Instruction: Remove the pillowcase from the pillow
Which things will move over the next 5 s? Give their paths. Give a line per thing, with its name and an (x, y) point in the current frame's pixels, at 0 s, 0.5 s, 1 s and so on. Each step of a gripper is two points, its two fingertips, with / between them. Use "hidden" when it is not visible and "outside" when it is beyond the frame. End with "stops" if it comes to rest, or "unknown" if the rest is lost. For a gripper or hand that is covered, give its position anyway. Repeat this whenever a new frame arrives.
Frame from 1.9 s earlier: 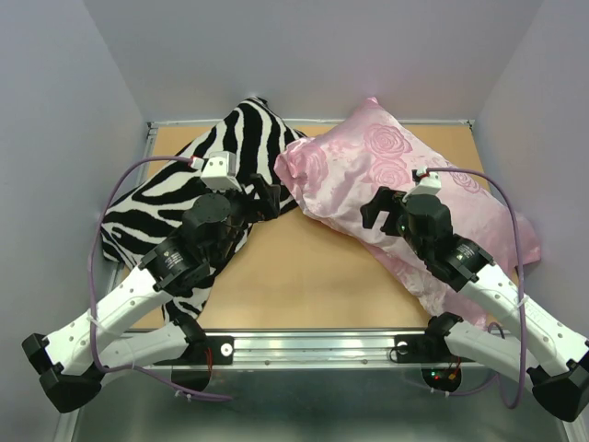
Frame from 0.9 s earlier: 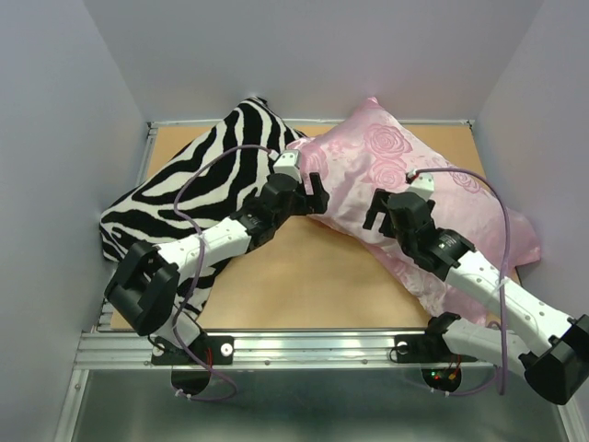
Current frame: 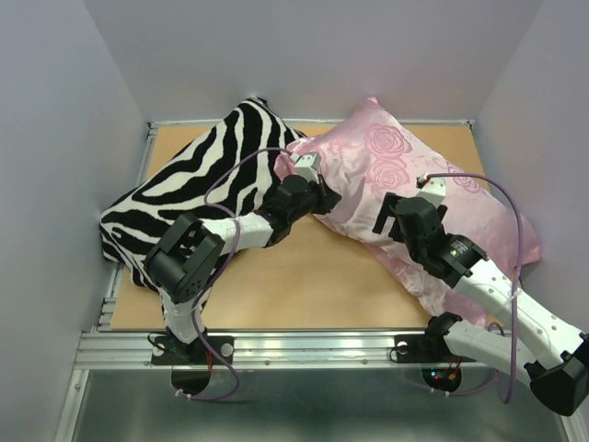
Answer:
pink pillowcase: (412, 204) (412, 204) (412, 204) (414, 204) (416, 201) (416, 200) (410, 207) (401, 224) (395, 223) (392, 223) (388, 225)
robot's left gripper: (341, 197)/(341, 197) (340, 213)/(363, 215) (344, 220)/(365, 217) (362, 202)/(362, 202) (355, 182)/(355, 182) (352, 174)/(352, 174) (340, 139)/(347, 140) (309, 184)/(337, 181) (288, 215)/(311, 202) (283, 210)/(303, 197) (309, 193)/(318, 188)
robot's right gripper: (379, 215)/(412, 222) (383, 215)/(417, 222) (385, 215)/(418, 223) (385, 215)/(419, 223) (383, 214)/(417, 219) (388, 212)/(402, 213) (402, 172)/(402, 172) (419, 151)/(419, 151) (394, 177)/(403, 177) (370, 194)/(399, 192) (326, 240)/(357, 226)

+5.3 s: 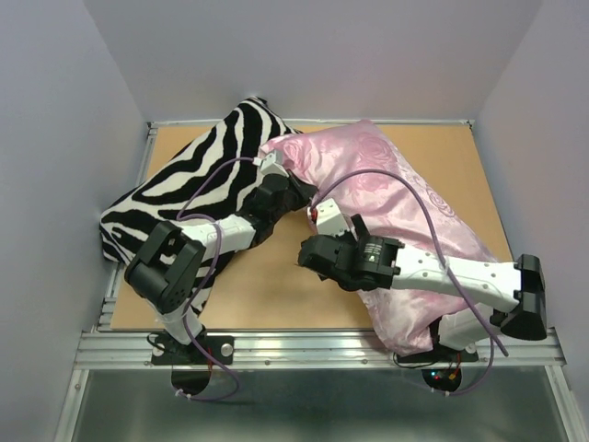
pink pillowcase: (387, 226) (387, 224) (376, 219) (350, 207) (328, 199) (327, 190) (331, 184) (331, 178) (349, 168) stops
robot's left gripper: (316, 189)/(316, 189) (311, 173)/(311, 173) (307, 159)/(307, 159) (296, 111)/(296, 111) (295, 103)/(295, 103) (296, 101)/(296, 101) (300, 114)/(310, 113) (318, 144)/(337, 147) (354, 192)/(373, 200) (392, 170)/(412, 180) (404, 177)/(423, 189)
robot's right gripper: (327, 256)/(359, 240) (352, 261)/(366, 253) (370, 215)/(370, 215) (395, 176)/(395, 176) (375, 171)/(375, 171) (361, 157)/(361, 157) (357, 154)/(368, 156) (358, 144)/(387, 149) (405, 142)/(437, 152) (420, 203)/(450, 216) (447, 201)/(469, 215)

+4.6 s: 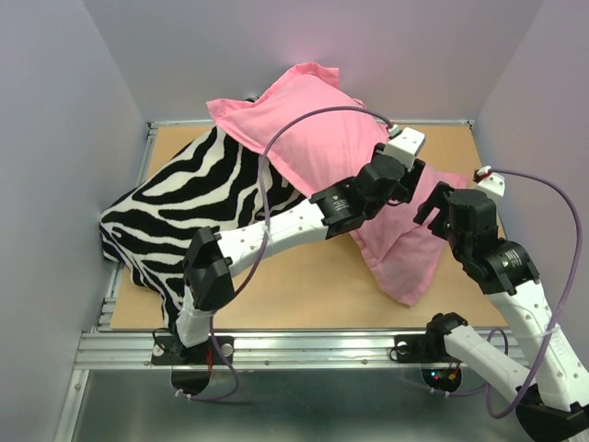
pink pillowcase: (350, 172) (350, 172) (350, 172) (345, 170) (334, 186) (329, 198) (328, 199) (326, 199) (322, 200) (317, 205) (317, 207)
white pillow: hidden hidden hidden (348, 170) (338, 187) (331, 199) (330, 200) (327, 200) (324, 200) hidden (317, 207)
robot's left gripper: (395, 168)/(415, 178) (405, 177)/(423, 189) (408, 186)/(414, 190) (382, 171)/(382, 171) (334, 160)/(334, 160) (323, 165)/(323, 165) (322, 169)/(322, 169) (319, 169)/(319, 169) (292, 180)/(304, 180) (301, 248)/(316, 245) (293, 256)/(309, 245)
robot's right gripper: (423, 205)/(450, 218) (446, 200)/(469, 215) (440, 201)/(464, 215) (425, 207)/(450, 221) (384, 210)/(408, 218) (376, 223)/(398, 229) (328, 226)/(357, 219) (321, 238)/(350, 227) (315, 234)/(315, 234) (308, 233)/(308, 233) (305, 235)/(305, 235)

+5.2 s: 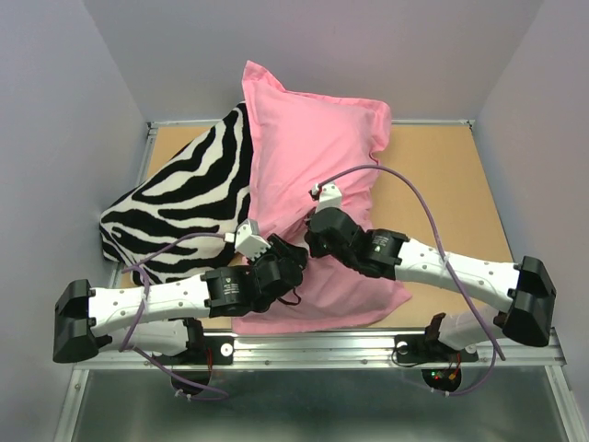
pink pillowcase: (317, 208) (348, 232) (375, 253) (386, 235) (385, 230) (386, 230) (390, 229) (393, 227) (397, 224) stops
white pillow: (317, 208) hidden (373, 247) (385, 228) (385, 223) (385, 223) (387, 222) (391, 220) (395, 216) (397, 214) (392, 208)
robot's left gripper: (292, 257)/(303, 249) (314, 240)/(314, 240) (305, 216)/(305, 216) (281, 228)/(281, 228) (275, 243)/(275, 243) (277, 246)/(277, 246) (291, 255)/(291, 255) (290, 253)/(290, 253) (297, 233)/(297, 233) (297, 223)/(297, 223) (284, 220)/(284, 220)
robot's right gripper: (303, 238)/(303, 238) (319, 240)/(319, 240) (333, 210)/(333, 210) (346, 212)/(346, 212) (369, 203)/(369, 203) (370, 210)/(372, 210) (324, 214)/(346, 208) (305, 241)/(327, 232) (342, 213)/(342, 213) (361, 209)/(361, 209) (380, 204)/(380, 204)

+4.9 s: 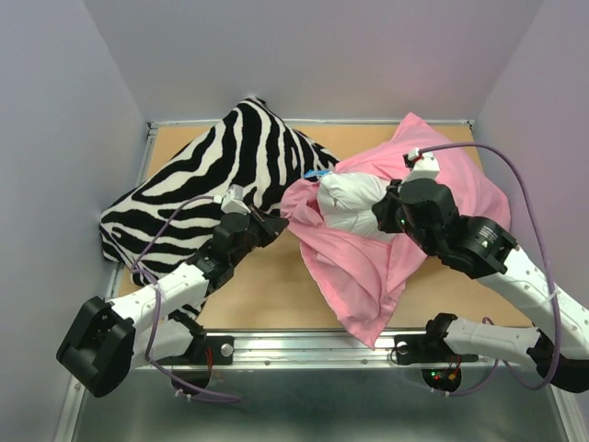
pink pillowcase: (399, 221) (392, 221) (390, 217) (389, 215) (390, 220) (387, 218) (382, 214) (380, 208) (378, 209) (374, 207) (373, 206)
white pillow: (394, 208) (387, 206) (380, 200) (379, 199) (380, 206) (373, 205) (367, 199) (371, 191) (364, 191) (356, 189) (355, 189)
robot's left gripper: (284, 221)/(284, 221) (285, 219)/(287, 219) (295, 220)/(309, 221) (311, 243)/(319, 241) (327, 263)/(327, 263) (336, 309)/(336, 309) (327, 307)/(327, 307) (342, 255)/(342, 255) (344, 272)/(354, 273) (316, 275)/(329, 277) (290, 238)/(313, 236)
robot's right gripper: (378, 205)/(378, 205) (359, 201)/(359, 201) (324, 187)/(324, 187) (322, 184)/(322, 184) (318, 194)/(318, 194) (315, 172)/(315, 172) (317, 156)/(317, 156) (364, 128)/(364, 128) (334, 135)/(334, 135) (324, 135)/(324, 135) (322, 136)/(322, 136)

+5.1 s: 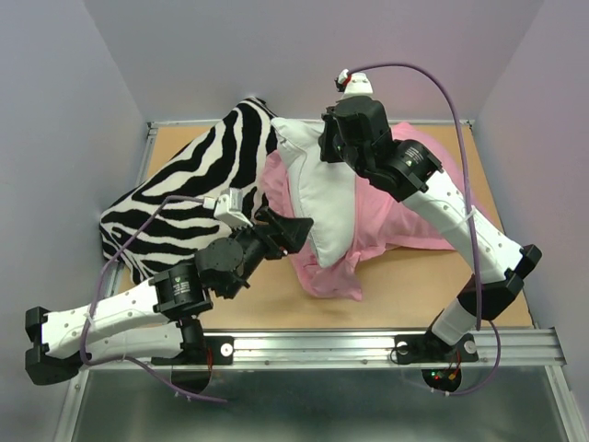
pink pillowcase: (373, 206) (373, 206) (379, 206) (377, 205) (375, 204) (363, 204) (362, 201) (353, 206) (351, 192) (347, 190) (352, 197)
white pillow: (354, 189) (352, 190) (359, 192) (355, 192) (352, 192) (338, 187) (330, 183) (322, 176) (327, 159) (332, 158) (329, 175)
robot's left gripper: (285, 223)/(310, 219) (290, 191)/(315, 190) (314, 193)/(333, 196) (315, 199)/(315, 199) (307, 197)/(307, 197) (296, 190)/(296, 190) (283, 181)/(283, 181) (283, 170)/(283, 170) (296, 140)/(296, 139) (295, 137)/(295, 137) (313, 230)/(313, 231)
robot's right gripper: (321, 137)/(321, 137) (317, 141)/(317, 141) (318, 145)/(318, 145) (315, 159)/(344, 156) (334, 190)/(363, 187) (384, 182)/(387, 182) (397, 179)/(397, 179) (380, 178)/(400, 185) (369, 193)/(389, 194) (378, 219)/(387, 222) (369, 164)/(391, 166)

